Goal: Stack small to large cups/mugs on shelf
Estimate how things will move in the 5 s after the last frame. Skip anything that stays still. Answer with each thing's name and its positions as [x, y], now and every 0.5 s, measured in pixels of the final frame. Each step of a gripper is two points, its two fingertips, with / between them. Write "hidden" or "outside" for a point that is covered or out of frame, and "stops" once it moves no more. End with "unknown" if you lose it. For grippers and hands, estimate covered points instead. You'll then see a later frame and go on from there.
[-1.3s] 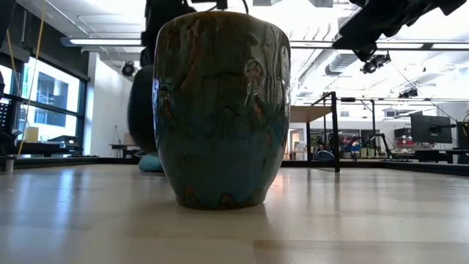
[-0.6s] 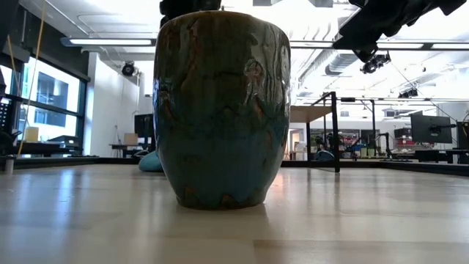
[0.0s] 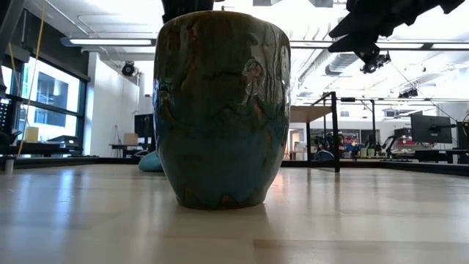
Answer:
robot's left gripper: [190, 51]/[190, 51] [198, 53]/[198, 53] [220, 51]/[220, 51] [221, 60]/[221, 60] [227, 61]/[227, 61] [227, 64]/[227, 64] [227, 69]/[227, 69] [228, 69]/[228, 69] stops
robot's right gripper: [330, 37]/[329, 49] [329, 38]/[329, 50] [327, 45]/[327, 56] [321, 65]/[321, 75] [317, 60]/[316, 71] stops

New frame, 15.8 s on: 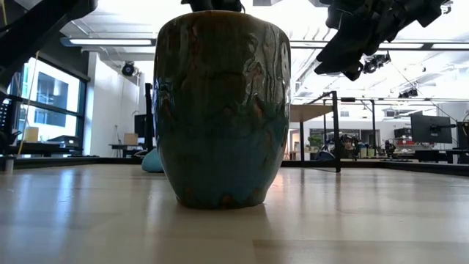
robot's left gripper: [231, 69]/[231, 69] [231, 69]/[232, 69] [231, 69]/[231, 69] [229, 70]/[229, 70] [231, 69]/[232, 69] [231, 69]/[232, 68] [231, 69]/[231, 69] [233, 69]/[233, 68] [232, 67]/[232, 67] [231, 67]/[231, 66] [230, 54]/[231, 54]

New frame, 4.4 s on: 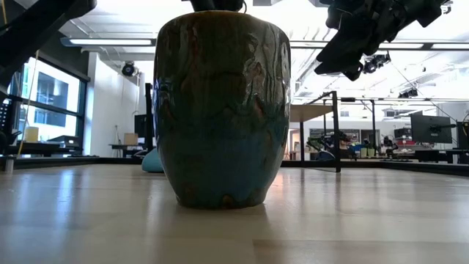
robot's left gripper: [231, 67]/[231, 67] [231, 57]/[231, 57] [214, 20]/[216, 19] outside outside [210, 8]/[211, 4] outside outside outside outside outside
robot's right gripper: [318, 60]/[316, 71] [318, 60]/[316, 71] [320, 57]/[318, 68] [315, 44]/[312, 56] [330, 3]/[326, 18] outside outside outside/[381, 4] outside/[376, 11] outside/[379, 7] outside/[379, 7]

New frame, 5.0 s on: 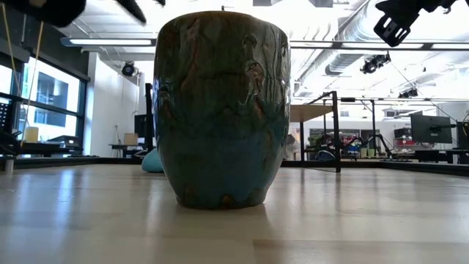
green glazed ceramic mug: [222, 109] [222, 109] [222, 109] [225, 108] [235, 106] [225, 101] [202, 95] [180, 107] [158, 119] [158, 123] [165, 124]
robot's left gripper: outside [175, 22]/[188, 11] [170, 36]/[192, 19] [173, 53]/[210, 26] [184, 67]/[216, 43] [194, 68]/[206, 58] [190, 77]/[196, 72] [191, 73]/[192, 70] [183, 85]/[182, 84] [185, 86]/[181, 84] [202, 88]/[198, 86]
robot's right gripper: outside/[379, 7] outside/[378, 7] outside/[378, 7] outside/[378, 7] outside/[378, 8] outside/[378, 8] outside/[379, 9] outside/[376, 11] outside/[372, 16] outside/[361, 16] [361, 3]/[353, 20]

